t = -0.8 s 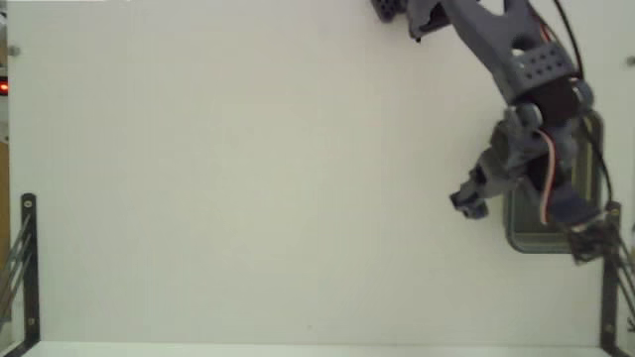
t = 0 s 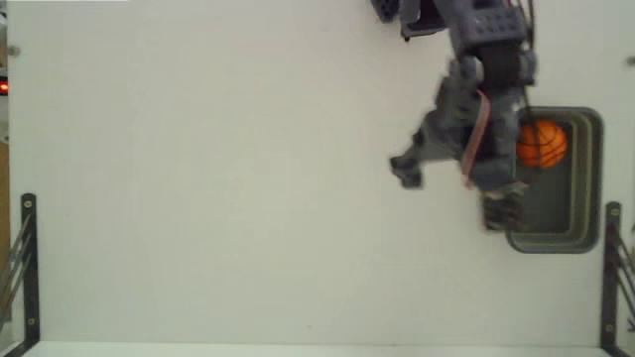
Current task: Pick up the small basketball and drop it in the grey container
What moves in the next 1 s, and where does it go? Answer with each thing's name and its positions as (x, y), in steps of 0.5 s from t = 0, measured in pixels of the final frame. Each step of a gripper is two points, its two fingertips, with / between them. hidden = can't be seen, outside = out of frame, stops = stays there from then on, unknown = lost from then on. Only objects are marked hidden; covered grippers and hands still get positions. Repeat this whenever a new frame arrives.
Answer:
gripper: (461, 164)/(447, 80) (437, 149)/(434, 67) (432, 144)/(431, 65)

